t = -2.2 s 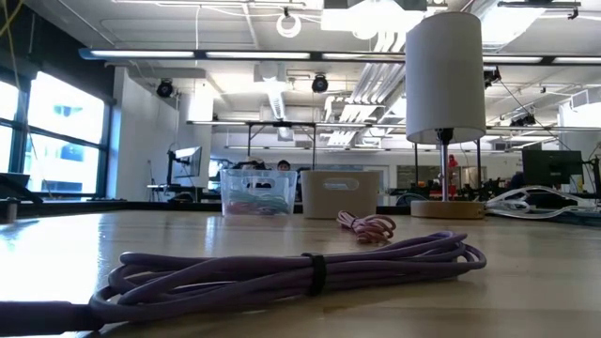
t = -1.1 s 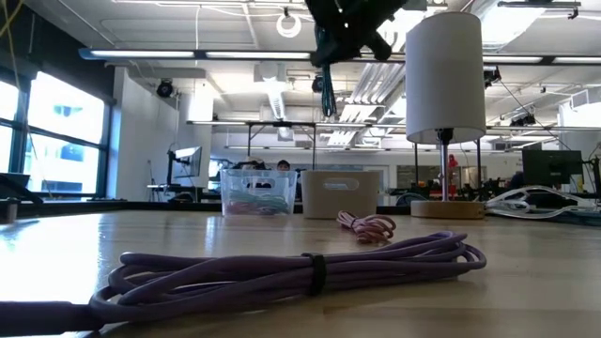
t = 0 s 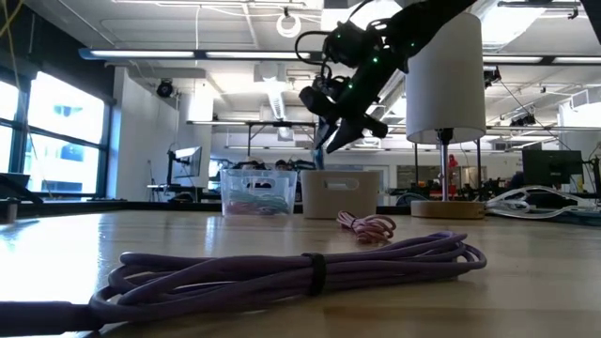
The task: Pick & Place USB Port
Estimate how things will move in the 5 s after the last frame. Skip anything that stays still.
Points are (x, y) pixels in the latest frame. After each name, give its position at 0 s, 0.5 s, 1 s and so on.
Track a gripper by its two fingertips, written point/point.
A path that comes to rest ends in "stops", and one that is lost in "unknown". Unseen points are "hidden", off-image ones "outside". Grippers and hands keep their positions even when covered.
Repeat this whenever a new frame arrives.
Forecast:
robot's right gripper: (318, 153)/(327, 155) (292, 119)/(308, 134) outside/(322, 34) (343, 70)/(364, 101) (378, 187)/(406, 197) (346, 190)/(369, 199) (341, 192)/(366, 203) (344, 203)/(370, 213) (353, 241)/(378, 244) (374, 245)/(380, 244) (379, 237)/(379, 237)

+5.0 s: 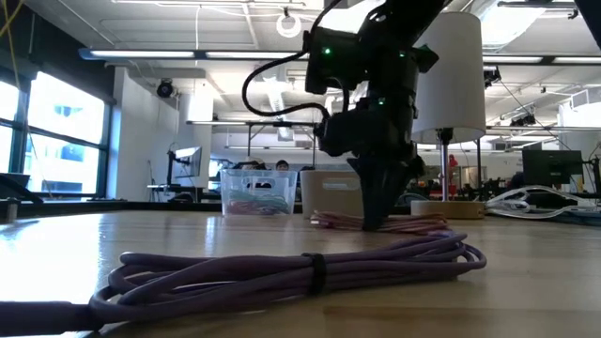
pink coiled cable: (378, 223) (389, 7) hidden hidden hidden hidden hidden hidden hidden hidden hidden
robot's right gripper: (379, 237)/(379, 237) (341, 22)/(342, 23) outside outside outside outside outside outside outside outside outside

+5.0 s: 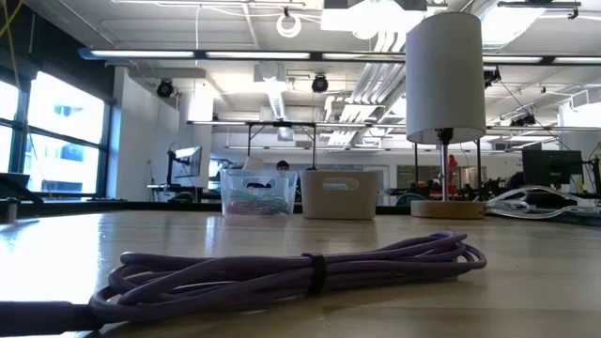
pink coiled cable: hidden hidden (241, 83) (251, 128) (261, 173) (266, 199) stops
robot's left gripper: outside outside (251, 86)/(246, 90) (250, 149)/(244, 151) (261, 167)/(252, 170) (250, 158)/(239, 161) (242, 46)/(228, 41) outside outside outside outside

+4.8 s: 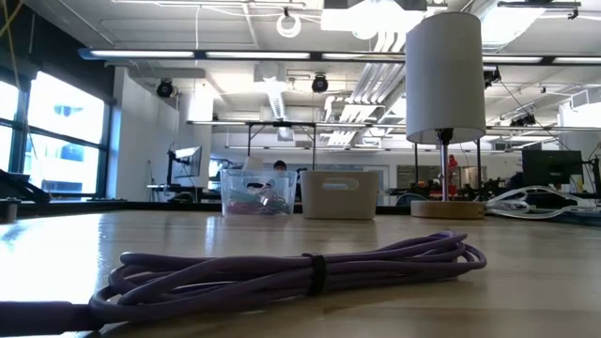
robot's left gripper: outside outside outside outside outside outside outside outside outside outside/(26, 20) outside/(48, 81)

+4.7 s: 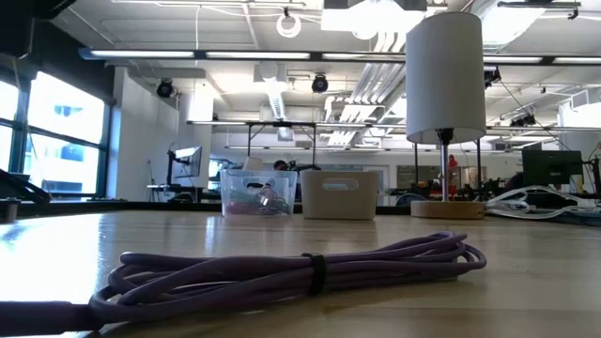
robot's left gripper: outside/(22, 41) (61, 143)/(104, 100) (146, 152)/(128, 129) (141, 158)/(82, 147) (15, 163)/outside outside outside outside outside outside outside

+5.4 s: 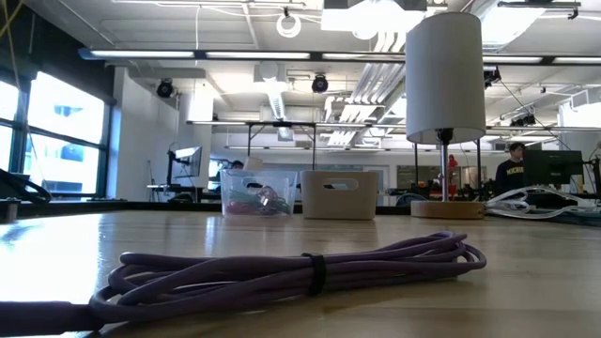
gray coiled cable: hidden hidden hidden hidden hidden hidden hidden hidden hidden (335, 41) (331, 98)
robot's right gripper: outside outside outside outside outside outside outside outside outside (332, 7)/(333, 8) (319, 91)/(320, 91)

